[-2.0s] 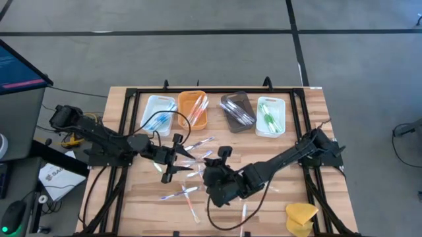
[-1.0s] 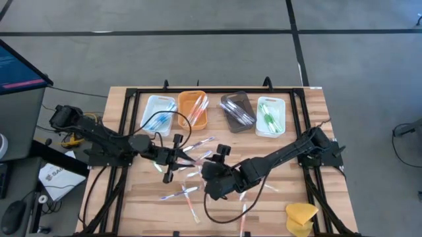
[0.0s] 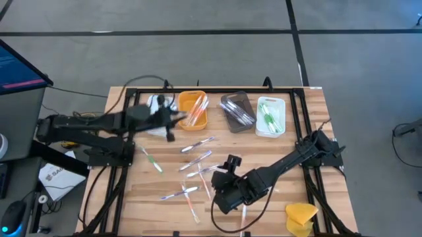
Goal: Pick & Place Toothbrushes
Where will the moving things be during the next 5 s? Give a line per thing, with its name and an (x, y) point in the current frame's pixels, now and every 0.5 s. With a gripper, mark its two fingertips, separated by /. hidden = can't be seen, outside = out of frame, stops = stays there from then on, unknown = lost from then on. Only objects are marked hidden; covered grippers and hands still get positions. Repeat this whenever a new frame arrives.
orange wrapped toothbrush: (183, 116) (190, 98) (191, 98) (193, 105) (194, 106) stops
robot's left gripper: (187, 114)/(187, 116) (193, 99)/(193, 100) (193, 98)/(193, 99) (194, 102)/(195, 104) (194, 102)/(195, 104) (192, 100)/(194, 102) (191, 97)/(194, 103) (185, 104)/(188, 112) (187, 119)/(186, 129) (190, 129)/(187, 139) (190, 136)/(187, 145)
robot's right gripper: (213, 179)/(217, 166) (214, 179)/(218, 166) (214, 178)/(218, 166) (214, 178)/(218, 166) (215, 178)/(219, 165) (215, 178)/(219, 165) (226, 174)/(231, 162) (247, 187)/(252, 175) (260, 195)/(264, 182) (262, 188)/(266, 177) (259, 191)/(262, 180)

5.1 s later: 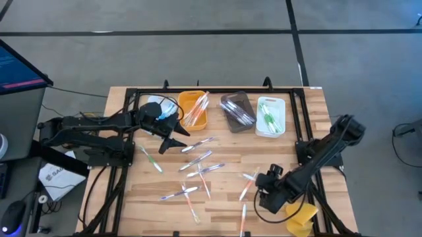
orange wrapped toothbrush: (260, 183) (260, 183) (260, 183) (260, 183) (260, 183) (260, 183) hidden hidden (231, 173) (215, 160) (210, 155)
robot's left gripper: (190, 136)/(187, 146) (190, 137)/(187, 147) (191, 139)/(188, 148) (191, 142)/(187, 152) (191, 142)/(187, 152) (191, 143)/(187, 152) (191, 143)/(187, 153) (190, 148)/(185, 158) (191, 152)/(186, 163) (201, 150)/(197, 162) (205, 148)/(201, 160)
robot's right gripper: (259, 192)/(263, 181) (260, 189)/(264, 178) (259, 188)/(263, 178) (260, 189)/(265, 179) (261, 187)/(264, 181) (263, 185)/(264, 183) (265, 185)/(266, 184) (258, 184)/(258, 183) (228, 169)/(228, 169) (211, 161)/(211, 161) (209, 156)/(209, 156)

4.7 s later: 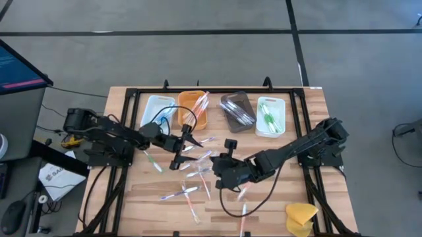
orange wrapped toothbrush: (211, 156) (209, 154) (207, 152) (206, 151) (200, 137) (197, 117) (198, 107) (197, 108) stops
robot's left gripper: (203, 148)/(199, 160) (206, 148)/(202, 161) (204, 154)/(203, 157) (205, 152)/(205, 153) (201, 138)/(201, 139) (195, 109)/(195, 109) (200, 96)/(200, 97) (199, 101)/(200, 101) (199, 103)/(199, 104) (196, 100)/(198, 103) (197, 96)/(199, 101)
robot's right gripper: (210, 158)/(210, 158) (209, 155)/(209, 155) (208, 153)/(208, 153) (209, 155)/(210, 151) (228, 163)/(232, 155) (236, 179)/(241, 170) (238, 178)/(242, 169) (238, 178)/(242, 169) (238, 178)/(242, 169) (238, 178)/(242, 169) (244, 182)/(248, 173)

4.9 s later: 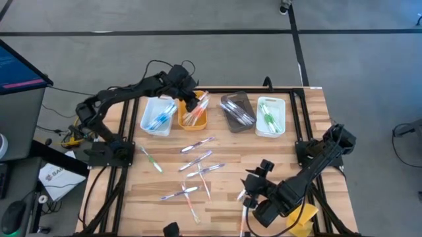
orange wrapped toothbrush: (243, 220) (243, 220) (243, 220) (243, 220) (243, 220) (243, 220) (243, 220) (243, 220) (248, 220) (252, 218) (246, 210)
robot's left gripper: (196, 97)/(199, 102) (194, 110)/(195, 117) (186, 136)/(185, 144) (187, 136)/(185, 144) (187, 136)/(186, 144) (187, 136)/(186, 143) (187, 136)/(186, 143) (187, 136)/(186, 143) (186, 139)/(185, 146) stops
robot's right gripper: (242, 179)/(246, 170) (253, 194)/(254, 185) (246, 210)/(250, 202) (247, 220)/(254, 217) (240, 214)/(247, 211) (242, 213)/(250, 210) (240, 211)/(248, 208) (240, 211)/(248, 208) (245, 209)/(250, 208) (249, 205)/(249, 205) (259, 194)/(259, 194)

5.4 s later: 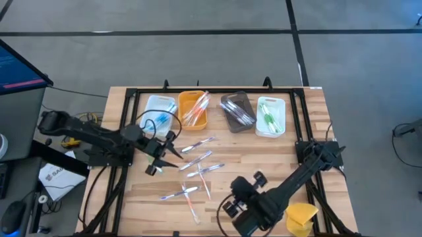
orange wrapped toothbrush: (241, 204) (220, 190) (198, 176) (196, 171) (194, 168) (194, 167) (195, 167) (193, 157) (190, 125) (192, 103) (195, 101)
robot's left gripper: (183, 159)/(179, 166) (196, 157)/(191, 168) (200, 166)/(193, 180) (205, 166)/(198, 180) (205, 163)/(198, 178) (204, 165)/(202, 171) (203, 168)/(202, 168) (199, 170)/(199, 170) (190, 126)/(190, 127) (197, 101)/(197, 101) (198, 105)/(198, 105)
robot's right gripper: (233, 184)/(234, 184) (202, 178)/(202, 178) (192, 170)/(192, 169) (187, 166)/(187, 166) (187, 165)/(187, 165) (187, 165)/(187, 163) (192, 169)/(194, 163) (209, 183)/(212, 175) (225, 183)/(227, 179) (226, 179)/(228, 176) (225, 175)/(227, 171)

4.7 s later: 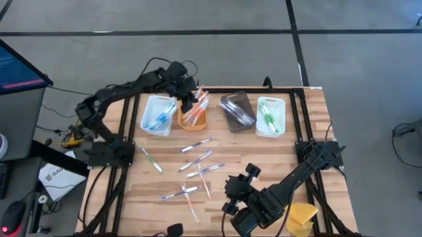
orange wrapped toothbrush: (194, 99) (196, 103) (197, 106) (197, 111) (198, 114) stops
robot's left gripper: (197, 102)/(197, 102) (198, 105)/(198, 105) (196, 104)/(197, 105) (193, 100)/(196, 105) (190, 113)/(191, 121) (178, 137)/(176, 146) (178, 148)/(175, 157) (178, 150)/(174, 159) stops
robot's right gripper: (226, 178)/(228, 175) (224, 173)/(227, 170) (225, 174)/(227, 171) (225, 175)/(227, 171) (226, 178)/(228, 173) (222, 169)/(225, 157) (217, 168)/(217, 159) (213, 170)/(212, 162) (212, 172)/(210, 164) (214, 172)/(213, 165) (215, 167)/(215, 166)

